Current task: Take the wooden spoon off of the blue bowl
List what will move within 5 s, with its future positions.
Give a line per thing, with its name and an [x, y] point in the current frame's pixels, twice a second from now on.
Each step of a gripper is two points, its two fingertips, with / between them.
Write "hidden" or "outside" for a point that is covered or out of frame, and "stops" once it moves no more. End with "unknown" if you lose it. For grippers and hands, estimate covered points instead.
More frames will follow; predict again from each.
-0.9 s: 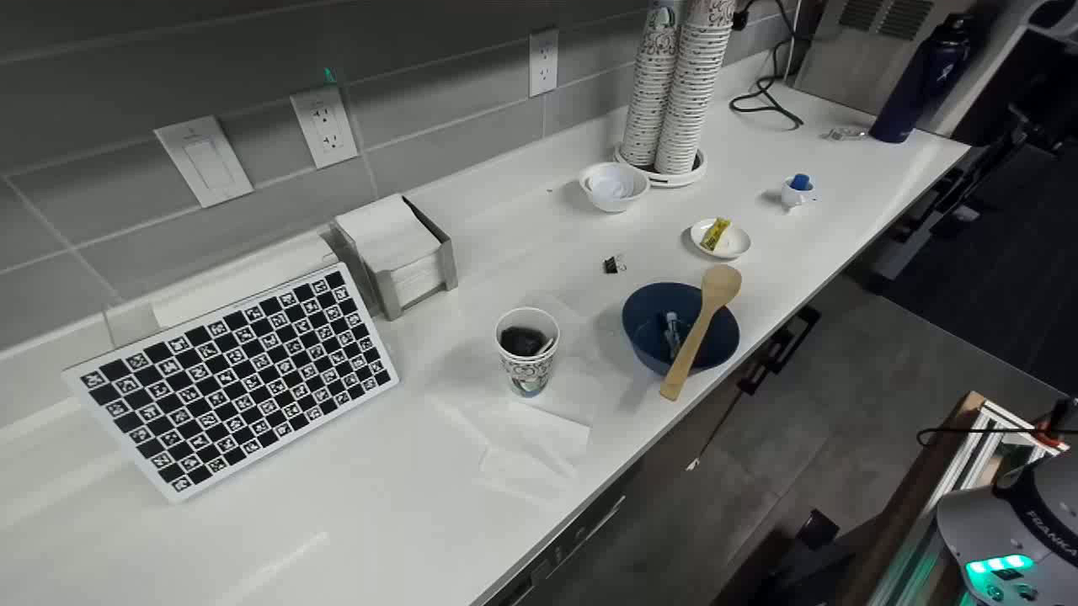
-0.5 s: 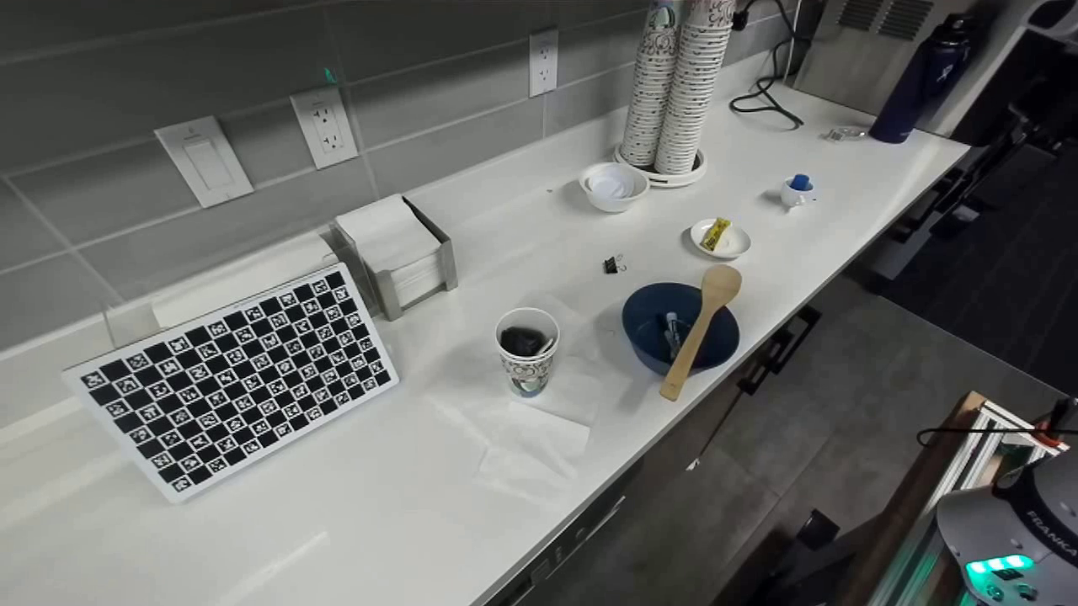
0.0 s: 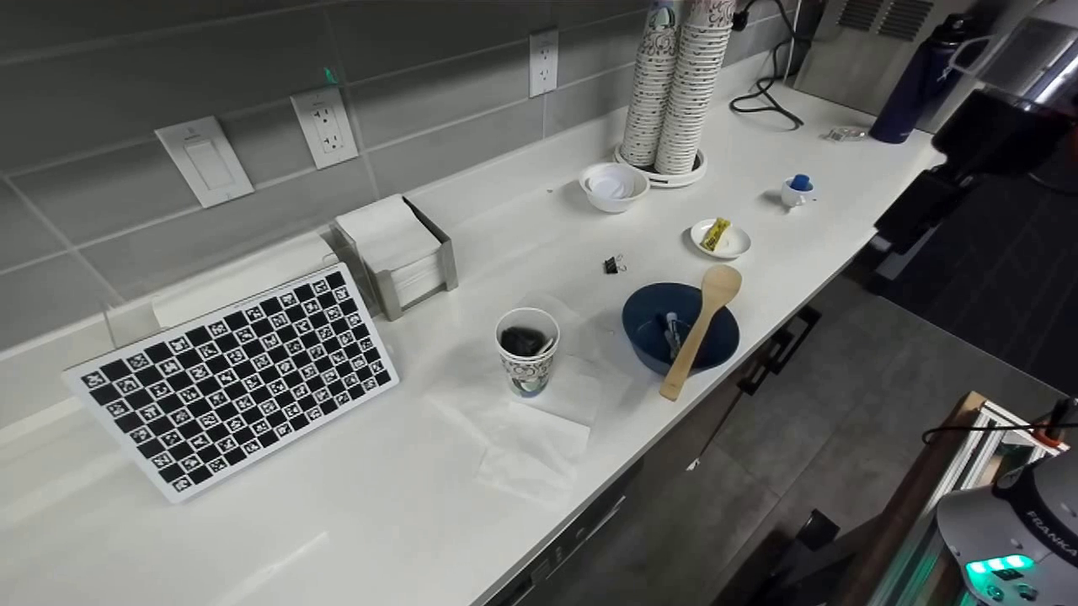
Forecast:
wooden spoon: [699, 330] [699, 330] [699, 330] [699, 330] [699, 330] [699, 330] [699, 330] [695, 322] [683, 298] [671, 274] [663, 254]
gripper: [894, 248]/[864, 263] [825, 277]/[776, 292] [811, 294]/[749, 302] [756, 334]/[689, 328] [700, 348]/[643, 324] [710, 343]/[653, 320] [718, 341]/[660, 321] [706, 347]/[669, 335] [690, 342]/[676, 337] [680, 300]/[666, 294] [651, 269]/[638, 262]

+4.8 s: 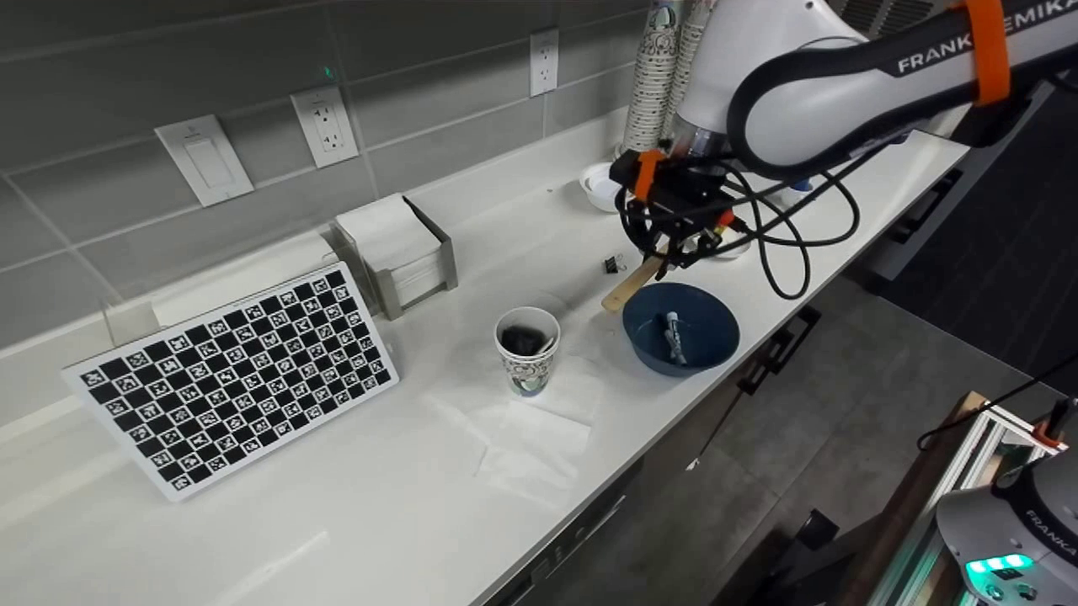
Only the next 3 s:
wooden spoon: [664, 259] [661, 245] [717, 229] [739, 227] [749, 226] [746, 228] [741, 232]
gripper: [659, 277]/[647, 269] [649, 268]/[637, 261] [703, 246]/[695, 239] [720, 248]/[713, 241] [740, 248]/[734, 242] [730, 234]/[725, 229] [737, 233]/[723, 217]

